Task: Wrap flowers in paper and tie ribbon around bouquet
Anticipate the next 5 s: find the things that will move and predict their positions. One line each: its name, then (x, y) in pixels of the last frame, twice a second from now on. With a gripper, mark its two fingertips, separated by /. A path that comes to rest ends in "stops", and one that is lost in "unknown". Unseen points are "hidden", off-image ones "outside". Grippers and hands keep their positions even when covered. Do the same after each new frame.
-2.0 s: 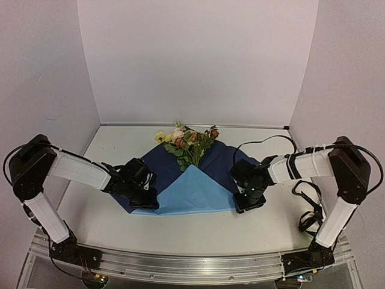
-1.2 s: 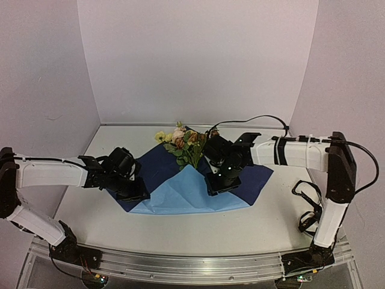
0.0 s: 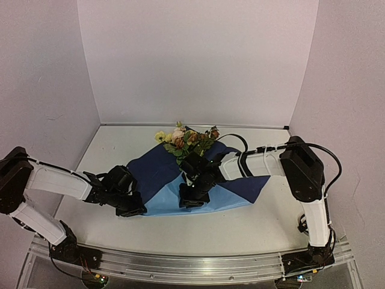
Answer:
left gripper: (144, 214)/(147, 211) (130, 215)/(133, 212) (128, 215)/(135, 208) (129, 215)/(134, 208) (129, 216)/(133, 208) (130, 215)/(133, 209) (131, 211)/(134, 208) (134, 205)/(136, 202) (134, 204)/(135, 201) stops
right gripper: (180, 206)/(183, 207) (180, 206)/(183, 208) (177, 206)/(180, 207) (175, 202)/(179, 204) (174, 199)/(177, 200) (172, 197)/(176, 198) (172, 201)/(176, 203) (172, 204)/(176, 206) (170, 208)/(174, 210) (166, 211)/(170, 212) (167, 210)/(171, 212)

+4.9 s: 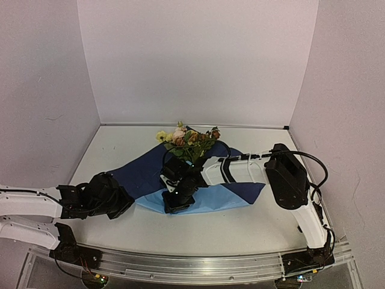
blue wrapping paper: (191, 178) (193, 176) (197, 175) (204, 176) (209, 176) (211, 177) stops
left gripper: (133, 203)/(135, 200) (134, 196)/(136, 193) (142, 188)/(145, 185) (169, 185)/(172, 182) (191, 188)/(193, 185) (195, 192)/(198, 190) (197, 193)/(200, 191) (194, 197)/(197, 195) (186, 203)/(188, 201) (178, 210)/(180, 208) (176, 212)/(178, 210)
right gripper: (165, 211)/(168, 213) (178, 202)/(184, 203) (198, 202)/(204, 203) (213, 208)/(218, 210) (214, 197)/(221, 201) (213, 169)/(225, 176) (210, 163)/(219, 168) (209, 163)/(214, 166) (211, 164)/(215, 167) (213, 166)/(215, 168) (214, 168)/(217, 170)

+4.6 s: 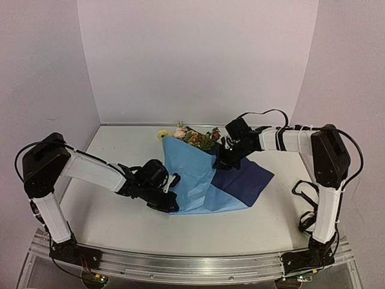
right gripper: (213, 166)/(215, 169) (214, 169)/(217, 171) (216, 171)/(218, 173) (212, 179)/(216, 181) (205, 191)/(210, 194) (202, 203)/(206, 206) (204, 208)/(208, 210) (205, 210)/(209, 212) (200, 204)/(203, 206) (194, 199)/(197, 202) (198, 208)/(202, 210)

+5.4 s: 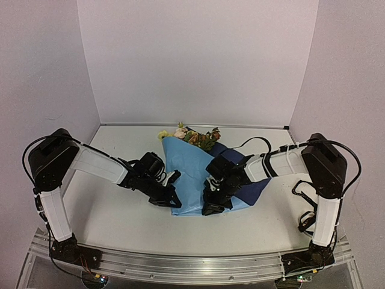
left gripper: (179, 208)/(182, 205) (180, 208)/(182, 206) (179, 207)/(181, 205) (178, 205)/(180, 202) (176, 196)/(178, 194) (173, 183)/(176, 180) (171, 169)/(174, 166) (166, 154)/(169, 150) (163, 142)/(166, 138) (183, 174)/(186, 171) (196, 196)/(198, 194)
right gripper: (202, 213)/(206, 215) (200, 203)/(208, 207) (202, 202)/(210, 205) (206, 206)/(211, 209) (208, 209)/(211, 210) (208, 209)/(211, 211) (208, 209)/(211, 211) (207, 210)/(211, 211) (207, 209)/(211, 211) (207, 209)/(211, 211) (210, 207)/(217, 210)

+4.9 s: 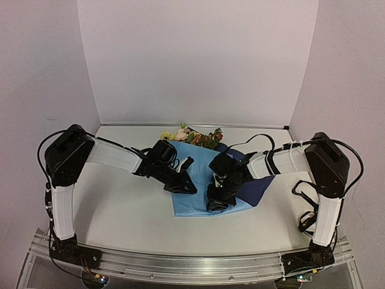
left gripper: (194, 193)/(197, 191) (199, 204)/(202, 201) (202, 206)/(205, 203) (206, 208)/(209, 206) (209, 211)/(212, 208) (209, 211)/(212, 208) (209, 211)/(212, 209) (210, 212)/(213, 210) (210, 212)/(213, 210) (213, 207)/(216, 205) (215, 191)/(218, 188)
right gripper: (206, 209)/(211, 211) (221, 203)/(233, 207) (228, 202)/(239, 208) (235, 201)/(244, 208) (242, 200)/(250, 208) (245, 201)/(247, 203) (239, 195)/(242, 198) (239, 195)/(242, 198) (249, 198)/(251, 201) (252, 197)/(255, 200) (250, 195)/(252, 198)

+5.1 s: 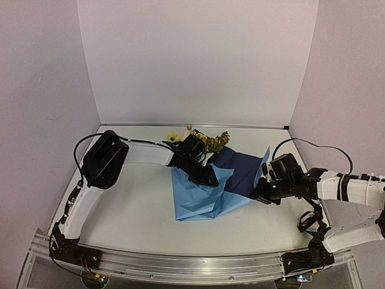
blue wrapping paper: (214, 179) (213, 179) (212, 178) (206, 177) (203, 177) (201, 177) (200, 177) (199, 177) stops
left gripper: (216, 185)/(219, 183) (211, 189)/(214, 186) (205, 192)/(208, 189) (209, 213)/(212, 210) (206, 205)/(209, 203) (198, 197)/(201, 195) (196, 207)/(199, 205) (205, 215)/(208, 213) (202, 213)/(205, 211) (188, 208)/(191, 206) (174, 204)/(178, 201)
right gripper: (249, 195)/(251, 198) (248, 193)/(251, 196) (247, 190)/(250, 193) (235, 184)/(237, 186) (228, 182)/(230, 184) (223, 181)/(226, 183) (220, 179)/(222, 181) (216, 176)/(219, 178) (209, 174)/(211, 176) (202, 176)/(204, 178) (194, 178)/(197, 181)

